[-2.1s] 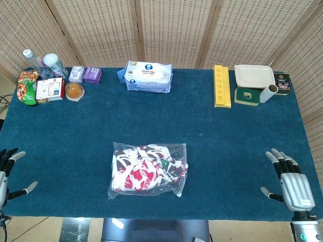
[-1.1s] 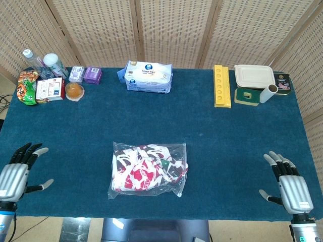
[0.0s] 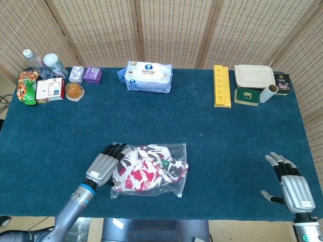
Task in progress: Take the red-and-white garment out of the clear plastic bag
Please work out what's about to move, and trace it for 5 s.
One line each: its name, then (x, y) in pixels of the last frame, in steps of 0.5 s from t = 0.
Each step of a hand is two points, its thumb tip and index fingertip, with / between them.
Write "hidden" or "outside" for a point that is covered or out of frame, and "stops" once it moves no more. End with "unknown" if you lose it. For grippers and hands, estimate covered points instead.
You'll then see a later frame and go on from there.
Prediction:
clear plastic bag: (149, 169) (154, 162) (157, 159) (157, 159) (157, 159) (156, 159) (155, 160) (163, 152) (161, 143) (167, 148) (174, 149)
red-and-white patterned garment: (147, 168) (153, 161) (155, 158) (155, 158) (155, 159) (155, 159) (155, 160) (163, 152) (160, 143) (167, 148) (173, 149)
left robot hand: (117, 185)/(131, 148) (126, 155)/(140, 121) (128, 150)/(146, 117) (131, 162)/(156, 135) (143, 169)/(174, 149) (153, 168)/(180, 153) (160, 166)/(175, 157) (166, 155)/(175, 141) (155, 149)/(164, 133) (161, 153)/(172, 139) (168, 154)/(179, 141)
right robot hand: (261, 191)/(265, 156) (264, 191)/(269, 156) (264, 191)/(270, 156) (266, 190)/(273, 155) (272, 191)/(281, 156) (276, 192)/(287, 157) (276, 192)/(288, 157) (269, 189)/(276, 156) (251, 179)/(251, 149) (229, 175)/(224, 146) (210, 174)/(202, 148)

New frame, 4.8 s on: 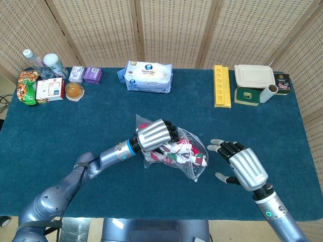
clear plastic bag: (173, 149) (175, 149) (175, 149) (175, 150) (174, 150) (172, 150) (171, 152) (177, 159) (178, 157) (179, 157) (182, 157)
red-and-white patterned garment: (172, 149) (175, 150) (175, 150) (176, 150) (175, 150) (174, 150) (174, 153) (178, 159) (179, 157) (180, 157) (183, 157)
left robot hand: (167, 154)/(177, 140) (170, 155)/(181, 141) (171, 155)/(182, 142) (171, 155)/(183, 143) (171, 155)/(182, 142) (168, 155)/(179, 141) (163, 156)/(175, 139) (159, 159)/(183, 133) (138, 149)/(159, 124) (138, 145)/(152, 127) (145, 143)/(157, 130)
right robot hand: (216, 174)/(207, 147) (204, 173)/(196, 149) (200, 169)/(195, 148) (203, 169)/(195, 150) (203, 167)/(196, 150) (203, 166)/(197, 152) (202, 167)/(199, 155) (206, 168)/(203, 155) (210, 167)/(208, 154) (214, 167)/(211, 155) (216, 167)/(213, 155)

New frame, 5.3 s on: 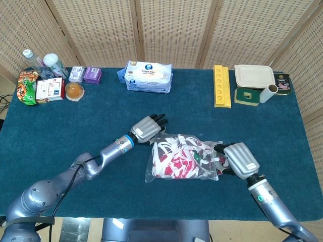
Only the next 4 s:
clear plastic bag: (183, 157) (183, 158) (182, 156) (162, 154) (131, 148) (112, 147) (113, 150) stops
red-and-white patterned garment: (185, 157) (186, 157) (185, 156) (180, 155) (192, 154) (206, 154) stops
left robot hand: (151, 143)/(163, 132) (153, 143)/(163, 134) (150, 141)/(158, 133) (125, 138)/(132, 130) (91, 134)/(97, 125) (71, 137)/(75, 118) (64, 147)/(62, 114) (42, 160)/(31, 126) (13, 186)/(0, 154)
right robot hand: (217, 167)/(215, 155) (217, 167)/(215, 155) (217, 168)/(215, 156) (220, 168)/(216, 157) (235, 162)/(232, 151) (246, 162)/(242, 141) (245, 167)/(242, 132) (248, 169)/(250, 134) (258, 175)/(259, 148)

